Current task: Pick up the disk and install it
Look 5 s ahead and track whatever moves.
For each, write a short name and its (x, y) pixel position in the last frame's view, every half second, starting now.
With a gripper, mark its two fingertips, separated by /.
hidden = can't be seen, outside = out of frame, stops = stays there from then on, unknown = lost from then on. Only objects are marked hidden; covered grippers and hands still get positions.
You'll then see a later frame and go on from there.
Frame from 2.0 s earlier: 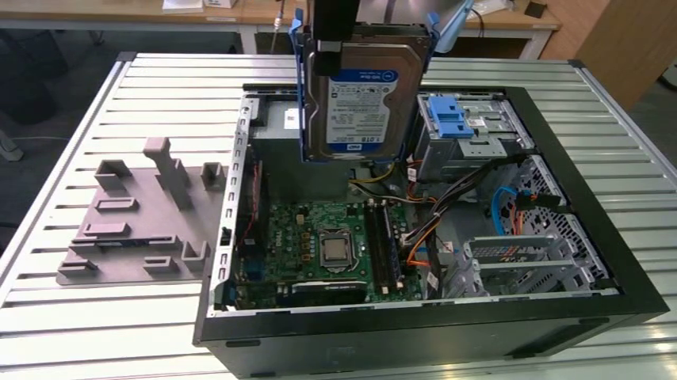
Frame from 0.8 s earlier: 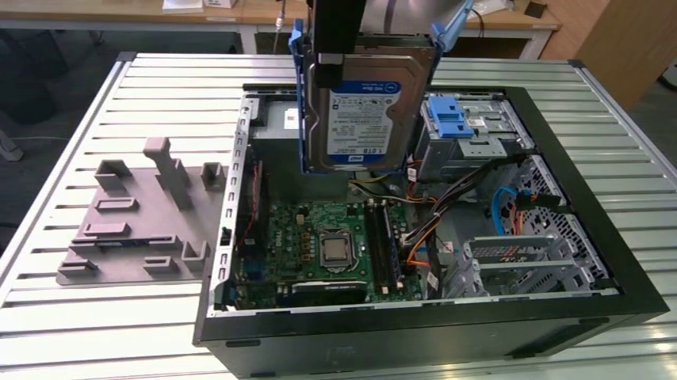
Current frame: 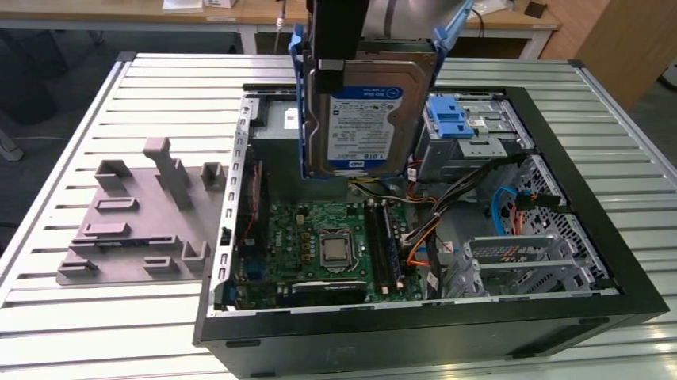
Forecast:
hard disk in blue caddy: (365, 110) (366, 113) (367, 120) (372, 129) (380, 137) (394, 139) (401, 149) (414, 157) (427, 165) (433, 176) (445, 185)
gripper: (332, 73)/(334, 92) (332, 77)/(334, 96) (333, 82)/(335, 103) (334, 92)/(336, 114) (344, 100)/(347, 122) (360, 99)/(364, 121) (365, 112)/(369, 135) (374, 124)/(379, 149) (394, 127)/(400, 152) (397, 140)/(403, 166) (406, 153)/(413, 181)

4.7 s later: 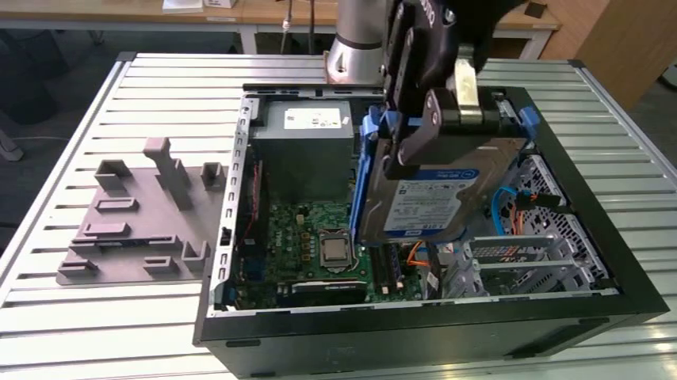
hard disk in blue caddy: (435, 180) (451, 188) (469, 191) (485, 191) (495, 193) (504, 195) (513, 195) (522, 196) (532, 197) (541, 197) (550, 197)
gripper: (399, 147)/(405, 174) (415, 155)/(422, 182) (442, 156)/(451, 183) (457, 158)/(467, 185) (466, 160)/(477, 187) (476, 162)/(487, 189) (489, 163)/(501, 190) (503, 164)/(515, 190) (512, 164)/(525, 191) (524, 165)/(537, 191) (534, 165)/(548, 191)

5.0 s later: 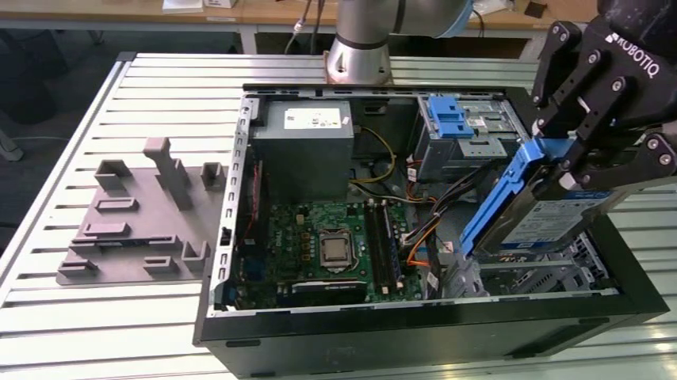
hard disk in blue caddy: (550, 197) (555, 198) (561, 199) (562, 201) (561, 202) (559, 204) (555, 210) (551, 214) (548, 217) (545, 222) (529, 242)
gripper: (534, 165)/(548, 191) (541, 166)/(556, 192) (546, 167)/(561, 193) (548, 169)/(563, 195) (549, 171)/(563, 196) (547, 174)/(561, 199) (543, 179)/(557, 205) (540, 184)/(553, 209) (537, 187)/(550, 212) (535, 190)/(547, 215) (531, 192)/(545, 220)

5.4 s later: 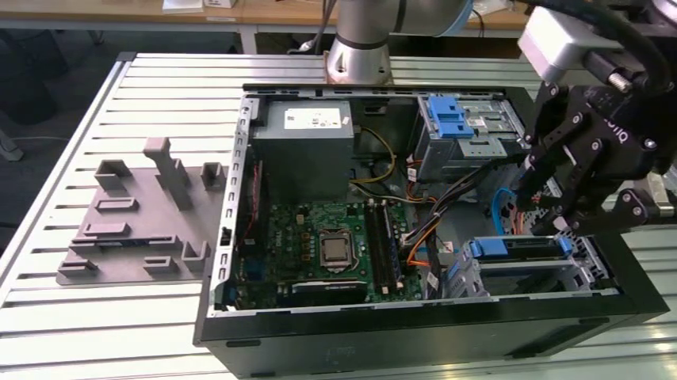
gripper: (526, 192)/(545, 229) (524, 204)/(536, 228) (524, 219)/(527, 224) (522, 225)/(522, 226) (520, 227)/(520, 228) (519, 229)/(519, 229) (525, 229)/(526, 229) (538, 228)/(538, 228) stops

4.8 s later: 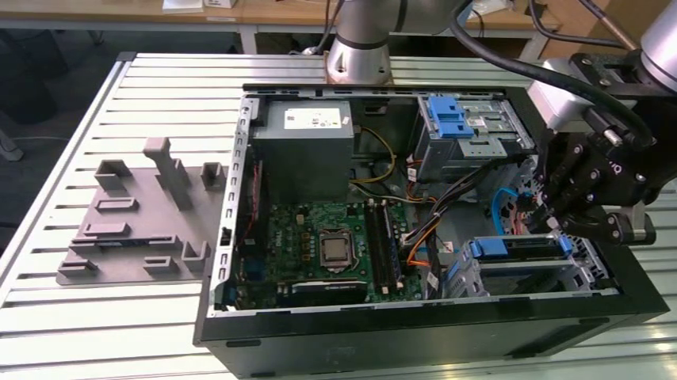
gripper: (539, 226)/(540, 226) (542, 225)/(542, 226) (552, 224)/(552, 225) (561, 221)/(561, 221) (562, 211)/(562, 212) (559, 202)/(559, 202) (555, 192)/(558, 198) (554, 191)/(557, 197) (554, 193)/(556, 199) (550, 192)/(555, 202) (548, 192)/(553, 202)

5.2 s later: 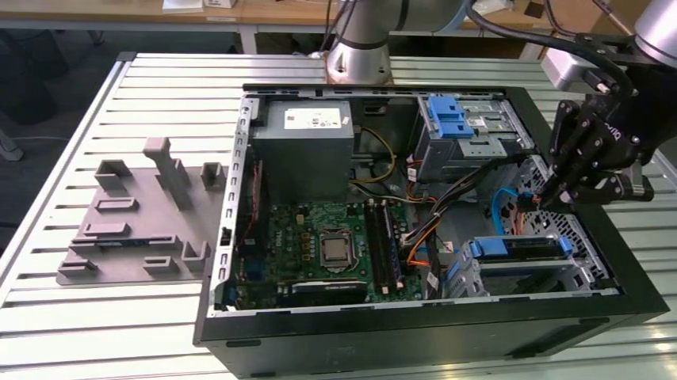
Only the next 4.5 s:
black power cable connector: (548, 204) (548, 208) (548, 212) (547, 216) (546, 220) (546, 225) (545, 228) (543, 231) (542, 234) (542, 236)
gripper: (549, 195)/(554, 205) (553, 203)/(555, 208) (550, 206)/(552, 211) (550, 211)/(552, 216) (549, 215)/(552, 220) (549, 220)/(552, 225) (546, 223)/(549, 228) (544, 225)/(546, 230) stops

